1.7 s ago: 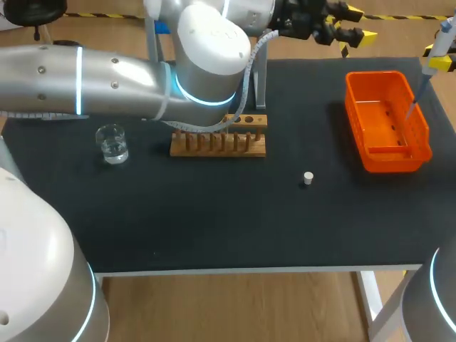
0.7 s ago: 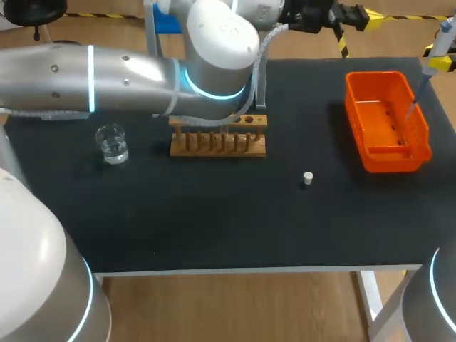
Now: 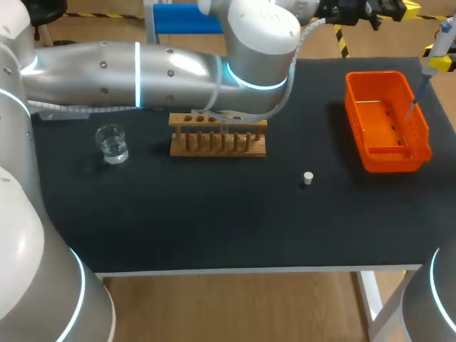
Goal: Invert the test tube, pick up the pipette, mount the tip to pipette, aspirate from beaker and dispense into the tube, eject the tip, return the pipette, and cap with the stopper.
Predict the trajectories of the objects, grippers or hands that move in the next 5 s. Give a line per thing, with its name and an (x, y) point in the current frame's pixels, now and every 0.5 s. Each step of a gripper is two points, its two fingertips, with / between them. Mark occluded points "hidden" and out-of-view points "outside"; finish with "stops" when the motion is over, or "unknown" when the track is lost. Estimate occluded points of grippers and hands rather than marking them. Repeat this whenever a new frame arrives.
robot's left gripper: (422, 7)/(422, 7) (443, 8)/(443, 8) (453, 11)/(453, 11) (455, 13)/(455, 13) outside (453, 17)/(453, 17) (452, 21)/(452, 21) (451, 26)/(451, 26) (449, 20)/(449, 20) outside/(443, 13) outside/(409, 24)

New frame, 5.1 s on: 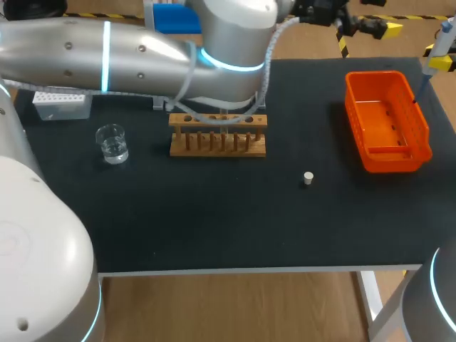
white and blue pipette: (439, 53) (439, 53) (439, 53) (439, 53) (439, 53) (439, 53) (439, 53) (439, 53) (439, 53) (435, 54) (414, 62)
robot's left gripper: (389, 0)/(401, 26) (351, 17)/(361, 45) (308, 41)/(321, 68) (290, 46)/(307, 72) (281, 44)/(298, 72) (254, 58)/(269, 87) (244, 63)/(258, 91) stops
robot's right gripper: (428, 60)/(424, 53) (428, 60)/(424, 53) (428, 60)/(424, 53) (428, 60)/(424, 53) (428, 60)/(424, 53) (428, 60)/(424, 53) (428, 60)/(424, 53) (428, 60)/(424, 53) (428, 60)/(424, 53) (428, 60)/(424, 53) (412, 69)/(407, 62)

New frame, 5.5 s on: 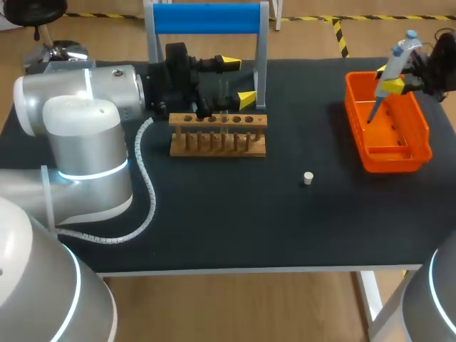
white and blue pipette: (393, 71) (356, 81) (321, 93) (296, 91) (270, 90) (257, 89) (247, 87) stops
robot's left gripper: (242, 65)/(255, 92) (242, 65)/(255, 92) (242, 65)/(255, 92) (242, 65)/(255, 92) (242, 65)/(255, 92) (242, 65)/(255, 92) (242, 65)/(255, 92) (246, 73)/(251, 84) stops
robot's right gripper: (379, 85)/(375, 77) (339, 98)/(336, 89) (307, 108)/(304, 99) (277, 109)/(273, 101) (254, 106)/(251, 97) (242, 108)/(238, 99) (233, 104)/(230, 96) (232, 104)/(229, 96) (232, 106)/(229, 97) (243, 113)/(233, 84) (277, 93)/(271, 64)

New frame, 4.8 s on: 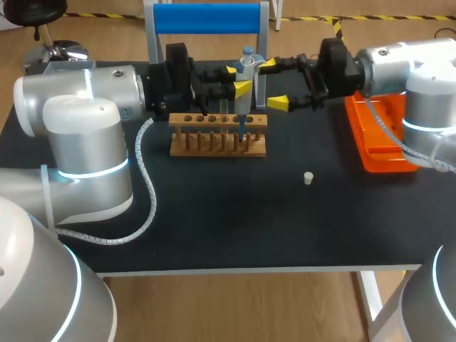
white and blue pipette: (245, 86) (245, 86) (245, 86) (245, 86) (245, 86) (245, 86) (245, 86) (237, 84) (201, 70) (174, 53) (171, 37)
robot's left gripper: (247, 75)/(250, 82) (247, 75)/(250, 82) (247, 75)/(250, 82) (247, 75)/(250, 82) (247, 75)/(250, 82) (247, 75)/(250, 82) (247, 75)/(250, 82) (244, 74)/(248, 82) (202, 59)/(208, 65) (172, 41)/(179, 47) (172, 23)/(179, 27)
robot's right gripper: (264, 101)/(256, 73) (279, 75)/(279, 49) (254, 48)/(262, 25) (233, 33)/(245, 11) (221, 33)/(234, 12) stops

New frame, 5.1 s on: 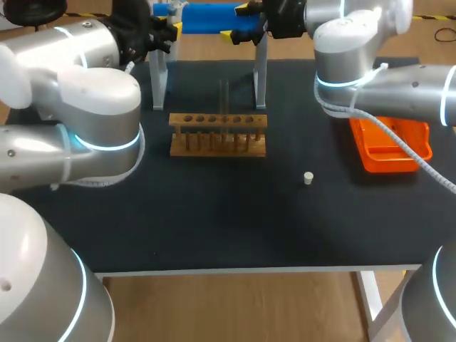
white and blue pipette: (171, 34) (172, 30) (178, 26) (181, 23) hidden hidden hidden hidden hidden hidden hidden
robot's left gripper: (172, 20)/(180, 24) (171, 15)/(180, 18) (175, 10)/(184, 12) (177, 9)/(186, 10) (176, 11)/(185, 12) (175, 9)/(184, 10) (174, 9)/(183, 10) (173, 11)/(182, 12) (173, 15)/(182, 16) (170, 16)/(185, 18) (163, 8)/(197, 12)

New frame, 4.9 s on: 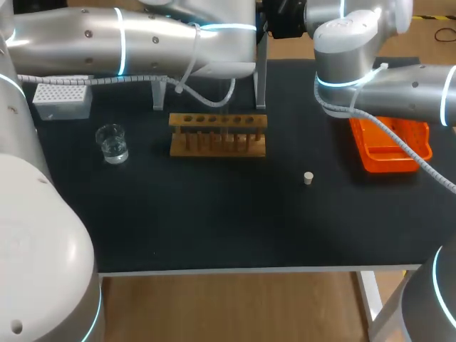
robot's left gripper: (162, 11)/(195, 15) outside/(203, 5) (173, 4)/(205, 21) (180, 25)/(204, 50) (195, 51)/(208, 76) (212, 62)/(219, 86) (221, 70)/(228, 94) (230, 78)/(235, 102) (233, 82)/(238, 106) (235, 85)/(239, 109) (238, 90)/(241, 114)

